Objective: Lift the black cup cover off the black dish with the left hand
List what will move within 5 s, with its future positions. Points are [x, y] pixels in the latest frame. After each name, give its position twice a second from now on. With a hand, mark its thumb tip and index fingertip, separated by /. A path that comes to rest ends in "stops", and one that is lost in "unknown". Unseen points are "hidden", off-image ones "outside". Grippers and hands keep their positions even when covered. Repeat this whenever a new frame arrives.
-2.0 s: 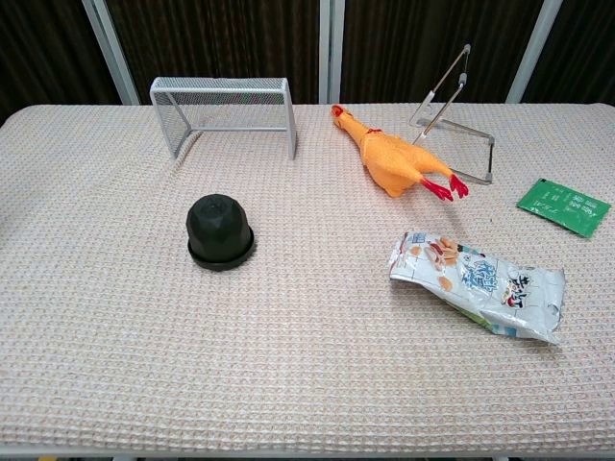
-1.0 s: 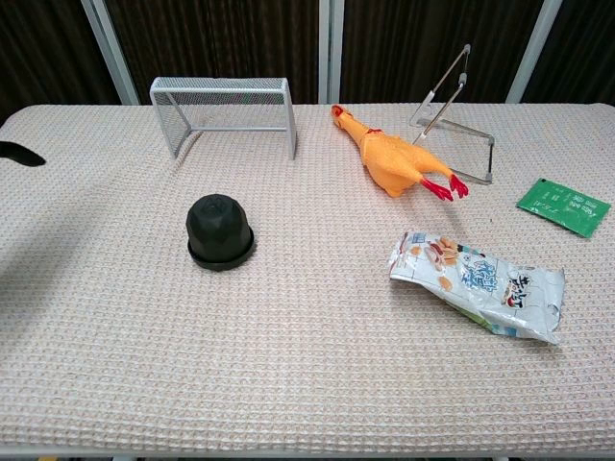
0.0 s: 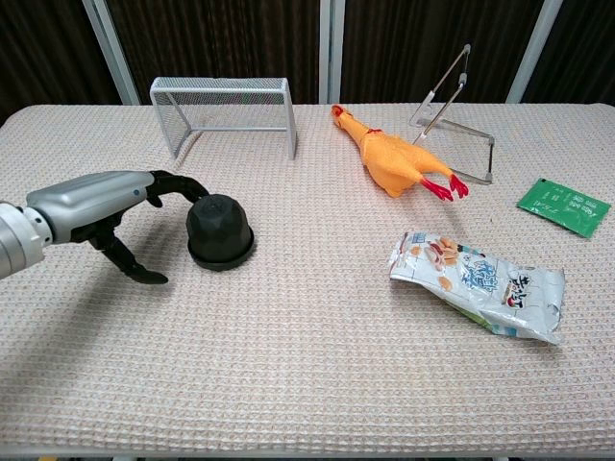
black cup cover: [218, 228] [218, 228] [218, 228] [218, 228] [218, 228] [218, 228] [209, 215] [185, 184] [140, 87] [97, 32] [130, 155]
black round dish: [221, 244] [221, 244] [221, 244] [221, 244] [221, 244] [221, 244] [212, 232] [189, 201] [147, 106] [104, 37] [135, 174]
left hand: [167, 280]/[211, 200] [199, 273]/[236, 191] [219, 272]/[251, 194] [219, 271]/[249, 196] [217, 269]/[248, 194] [220, 270]/[250, 195] [213, 259]/[241, 189] [189, 229]/[216, 171] [150, 138]/[176, 76] [107, 55]/[134, 30] [130, 205]/[168, 149]

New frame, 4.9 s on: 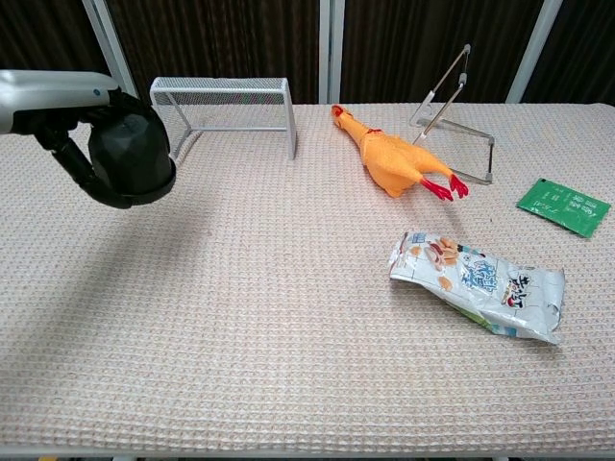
black cup cover: [130, 155] hidden [115, 160] [136, 140] [75, 113] [105, 94] [61, 62] [201, 149] [177, 152] [161, 141] [120, 115]
black round dish: [135, 174] hidden [121, 181] [142, 161] [79, 133] [109, 114] [65, 83] [208, 169] [184, 172] [166, 161] [123, 133]
left hand: [130, 205]/[168, 149] outside [115, 210]/[155, 156] [139, 193]/[175, 132] [82, 160]/[106, 105] [112, 144]/[138, 85] [73, 109]/[92, 54] [205, 206]/[241, 137] [180, 203]/[212, 142] [163, 189]/[192, 131] [123, 159]/[148, 104]

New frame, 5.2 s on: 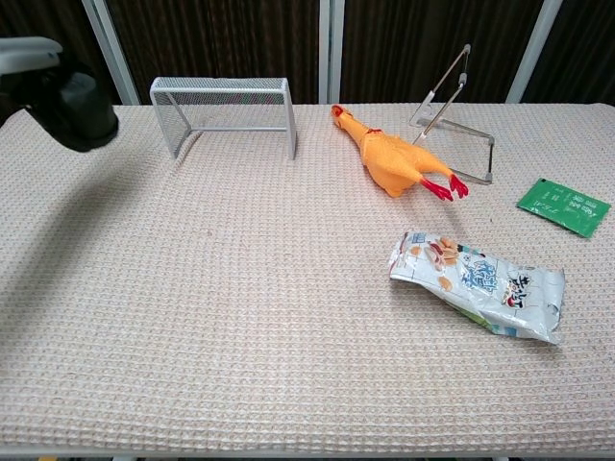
black cup cover: [84, 108] [203, 211] [208, 205] [207, 210] [210, 215] [212, 220] [212, 220] [210, 211] [204, 190] [146, 167] [146, 185]
black round dish: [85, 124] [208, 231] [213, 223] [211, 227] [213, 231] [215, 236] stops
left hand: [86, 148]/[108, 96] [200, 262]/[238, 205] [212, 249]/[237, 195] [209, 252]/[237, 189] [209, 255]/[239, 186] [209, 258]/[239, 185] [211, 249]/[238, 179] [211, 233]/[235, 168] [206, 209]/[229, 144] [150, 186]/[169, 125] [120, 178]/[135, 105]

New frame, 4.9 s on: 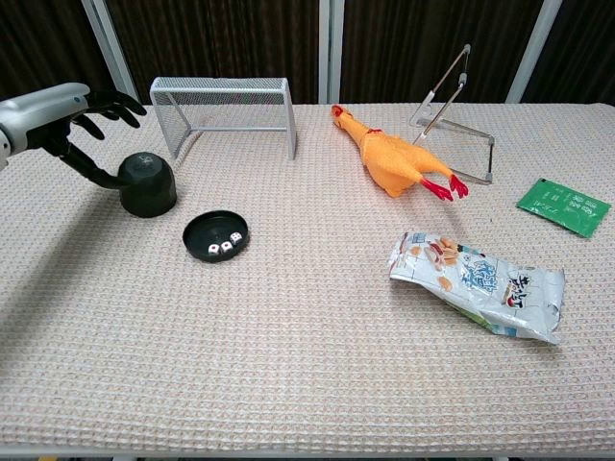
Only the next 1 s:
left hand: [130, 183]/[146, 113] [79, 157]/[89, 73] outside

